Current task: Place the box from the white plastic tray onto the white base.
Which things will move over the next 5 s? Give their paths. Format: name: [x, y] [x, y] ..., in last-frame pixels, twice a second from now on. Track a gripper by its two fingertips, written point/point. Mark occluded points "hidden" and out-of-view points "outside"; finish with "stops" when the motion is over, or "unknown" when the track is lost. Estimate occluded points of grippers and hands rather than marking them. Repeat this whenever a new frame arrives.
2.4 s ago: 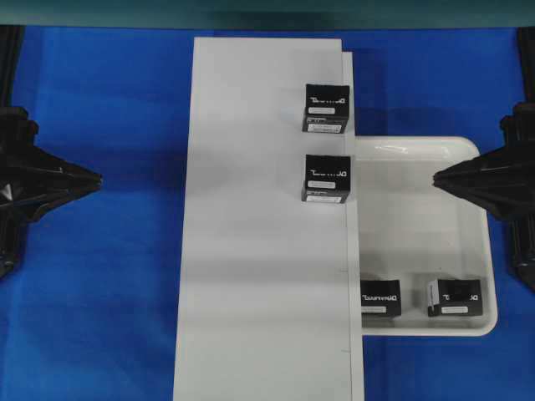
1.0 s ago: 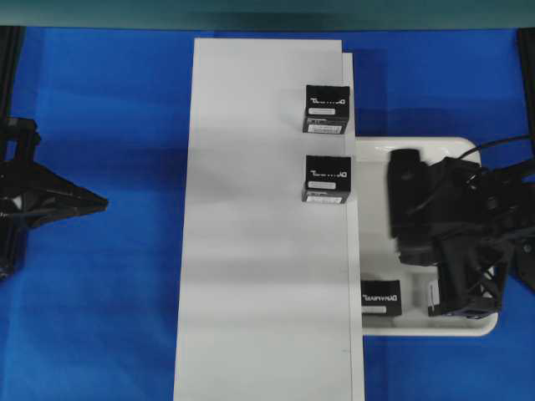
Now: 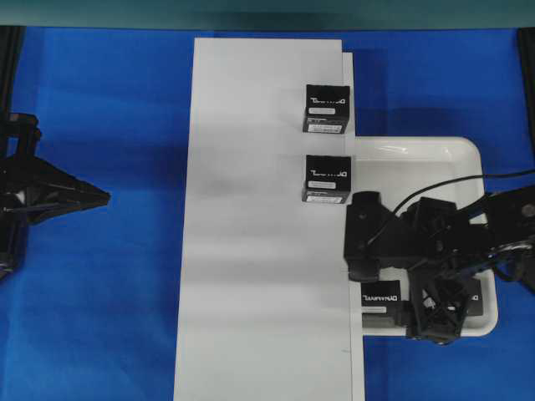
black Dynamixel box: [380, 298] [380, 298] [380, 298] [380, 298] [379, 296] [397, 283] [428, 265] [421, 253] [382, 247] [346, 246] [329, 244]
robot's right gripper: [397, 324]/[395, 260] [385, 326]/[386, 266] [383, 332]/[383, 274] [377, 330]/[377, 274] [377, 318]/[378, 285] [391, 316]/[392, 281] [438, 284]/[438, 244] [439, 275]/[438, 232] [376, 269]/[378, 227] [340, 272]/[340, 232] [325, 271]/[326, 233]

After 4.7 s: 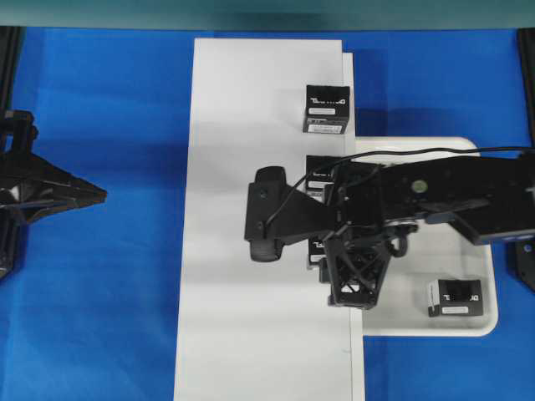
robot's right gripper: [331, 271]/[331, 233] [323, 268]/[323, 231] [322, 270]/[323, 233] [324, 270]/[325, 234] [328, 270]/[329, 234] [327, 271]/[328, 235] [327, 278]/[328, 228] [324, 286]/[325, 226] [308, 268]/[310, 204] [339, 234]/[338, 161] [399, 225]/[395, 148]

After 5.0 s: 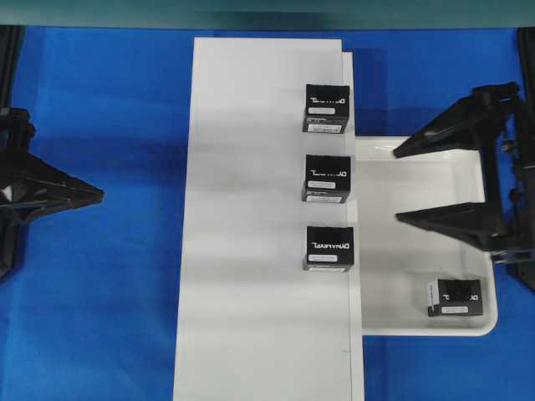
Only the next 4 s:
robot's left gripper: [94, 200]/[94, 200] [86, 196]/[86, 196] [75, 196]/[74, 196] [72, 194]/[72, 195] [75, 198]/[75, 198] [76, 198]/[76, 198] [87, 197]/[87, 197] [99, 202]/[99, 202] [110, 209]/[110, 209]
robot's right gripper: [404, 223]/[400, 146] [489, 207]/[479, 127] [528, 210]/[516, 131] [526, 211]/[514, 132] [525, 211]/[514, 133] [521, 213]/[510, 135] [523, 217]/[512, 141] [532, 215]/[524, 143] [526, 218]/[519, 146]

